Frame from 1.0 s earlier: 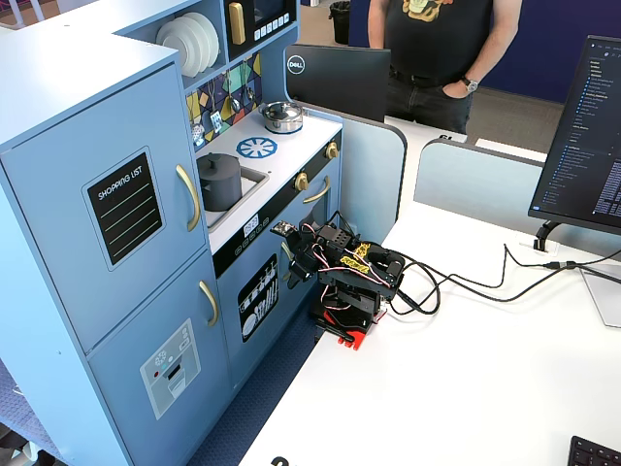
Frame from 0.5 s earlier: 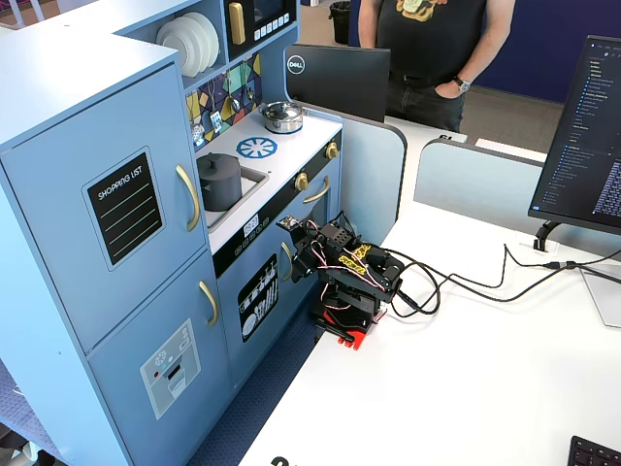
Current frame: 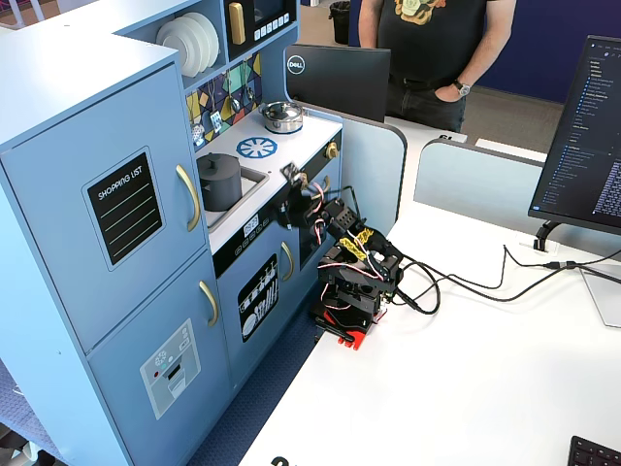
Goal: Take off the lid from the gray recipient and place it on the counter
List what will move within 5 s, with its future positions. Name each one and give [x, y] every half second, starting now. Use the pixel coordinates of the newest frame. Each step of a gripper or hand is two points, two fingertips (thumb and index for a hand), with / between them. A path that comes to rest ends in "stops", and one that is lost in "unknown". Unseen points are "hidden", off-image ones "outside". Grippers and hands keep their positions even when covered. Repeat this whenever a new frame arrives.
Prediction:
gray pot lid: [217, 166] [217, 166] [217, 166] [217, 156] [216, 147] [258, 138] [277, 149] [276, 156] stops
black robot gripper: [281, 225]/[278, 216] [231, 173]/[245, 164] [210, 168]/[225, 156] [209, 156]/[220, 148] [209, 144]/[215, 140] [253, 134]/[258, 131] [272, 145]/[279, 143] [270, 153]/[279, 149] [270, 155]/[284, 149] [264, 164]/[279, 159] [270, 226]/[275, 220]
human hand on the left: outside outside outside outside outside outside outside outside outside [377, 48]/[370, 56] [372, 32]/[366, 47]
human hand on the right: [436, 92]/[440, 100] [435, 95]/[439, 103] [435, 96]/[439, 104] [435, 96]/[439, 103] [436, 95]/[439, 103] [436, 95]/[440, 103] [436, 95]/[440, 103] [436, 95]/[440, 103] [436, 94]/[440, 102] [458, 71]/[460, 86] [489, 15]/[493, 26]

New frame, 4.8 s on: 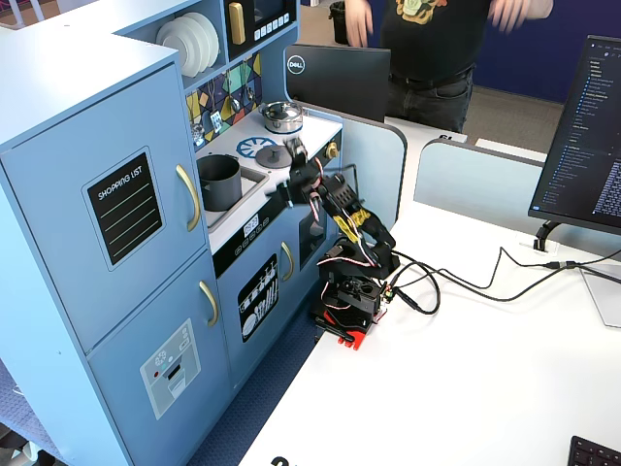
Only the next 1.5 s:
black robot gripper: [265, 195]/[276, 188] [277, 272]/[275, 268] [294, 286]/[292, 283] [294, 286]/[292, 283]
human hand on the left: [372, 32]/[366, 47] outside [378, 49]/[374, 58] [394, 74]/[390, 83]
human hand on the right: [489, 15]/[493, 26] outside [483, 95]/[486, 106] [481, 110]/[484, 120]

